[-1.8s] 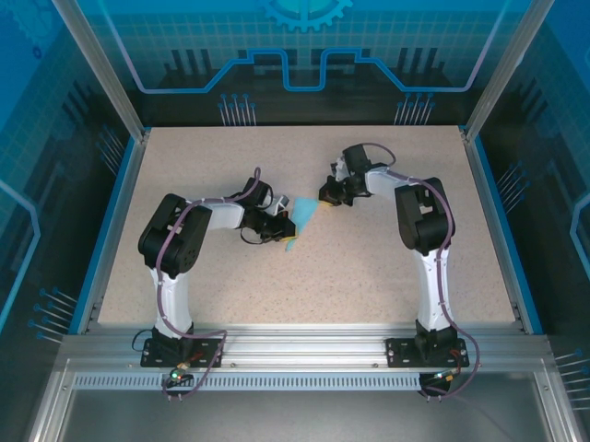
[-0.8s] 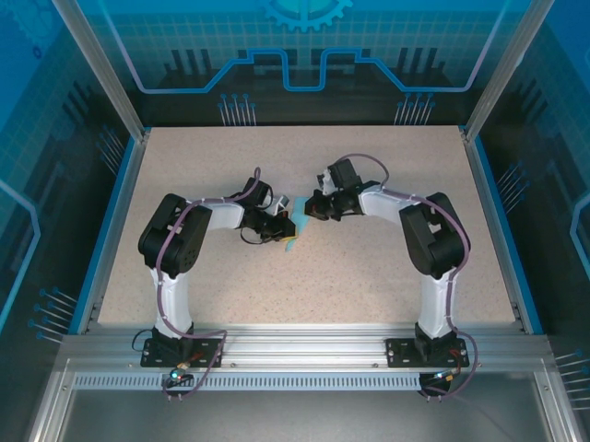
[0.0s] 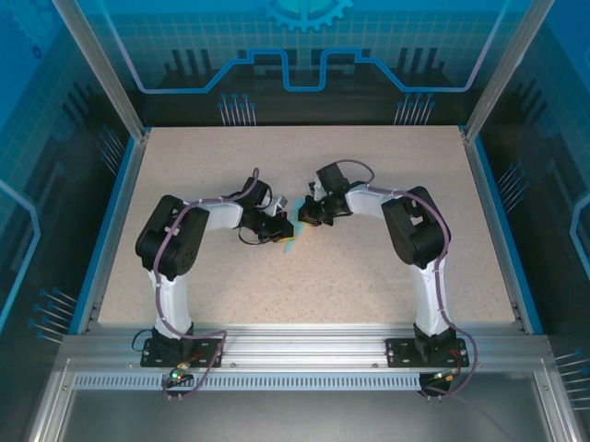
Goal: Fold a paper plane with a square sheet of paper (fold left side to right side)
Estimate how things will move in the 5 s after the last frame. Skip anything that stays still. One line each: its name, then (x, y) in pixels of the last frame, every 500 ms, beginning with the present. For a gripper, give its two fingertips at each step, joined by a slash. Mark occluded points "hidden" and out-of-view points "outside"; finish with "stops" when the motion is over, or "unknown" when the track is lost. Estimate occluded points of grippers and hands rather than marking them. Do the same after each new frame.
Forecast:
robot's left gripper: (294, 237)/(294, 237) (291, 236)/(293, 235) (292, 242)/(295, 241) (291, 244)/(293, 243) (290, 246)/(292, 245) (289, 248)/(291, 247) (286, 247)/(290, 245) (289, 251)/(293, 250) (287, 251)/(291, 250) (286, 254)/(290, 253) (292, 237)/(295, 236)

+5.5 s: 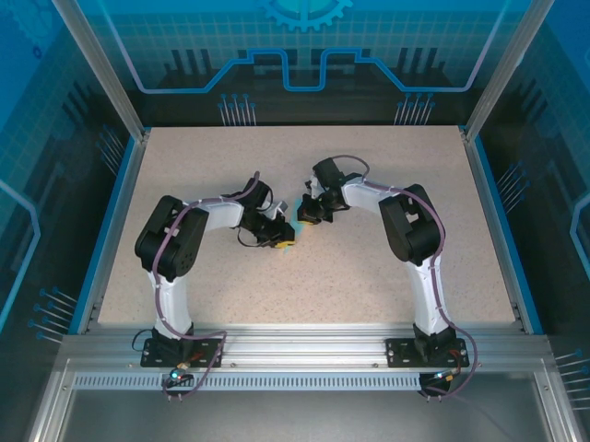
blue paper plane: (301, 216) (301, 216) (301, 216) (302, 217) (303, 217) (303, 218) (318, 244) stops
robot's left gripper: (291, 244)/(295, 243) (286, 251)/(289, 250) (280, 246)/(286, 244) (253, 226)/(270, 219) (248, 231)/(266, 223) (246, 229)/(265, 221) (245, 228)/(264, 219) (244, 226)/(265, 217) (240, 220)/(264, 209) stops
robot's right gripper: (299, 222)/(300, 222) (299, 222)/(300, 222) (302, 215)/(307, 215) (295, 213)/(317, 216) (301, 220)/(311, 222) (307, 219)/(307, 219) (330, 248)/(330, 248) (335, 243)/(345, 244) (316, 250)/(341, 247) (310, 258)/(332, 255) (320, 258)/(329, 256)

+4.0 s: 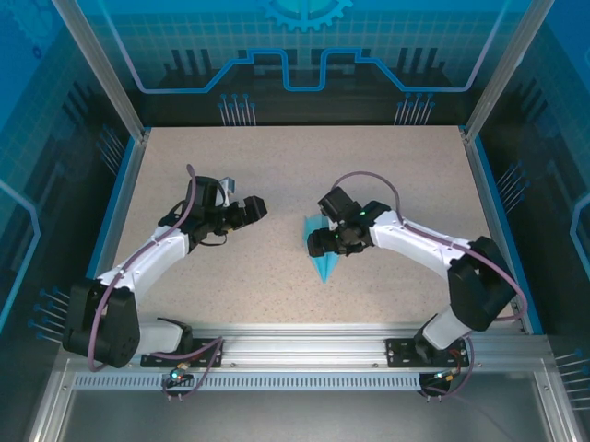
blue paper plane: (322, 243) (322, 244) (322, 244) (323, 245) (322, 224) (320, 203) stops
robot's right gripper: (315, 250)/(341, 247) (310, 258)/(332, 255) (320, 258)/(329, 256) (323, 260)/(329, 259) (324, 246)/(325, 246) (321, 206)/(321, 206) (321, 213)/(322, 213) (321, 214)/(322, 214) (320, 215)/(325, 214) (318, 212)/(327, 211) (326, 199)/(352, 195)

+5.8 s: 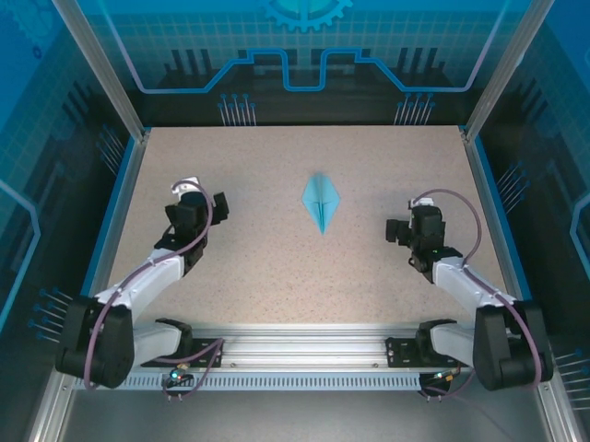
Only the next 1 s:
robot's left gripper: (181, 203)/(214, 196) (187, 208)/(218, 206) (195, 209)/(225, 209)
robot's right gripper: (395, 223)/(428, 225) (386, 207)/(418, 205) (383, 208)/(414, 205)

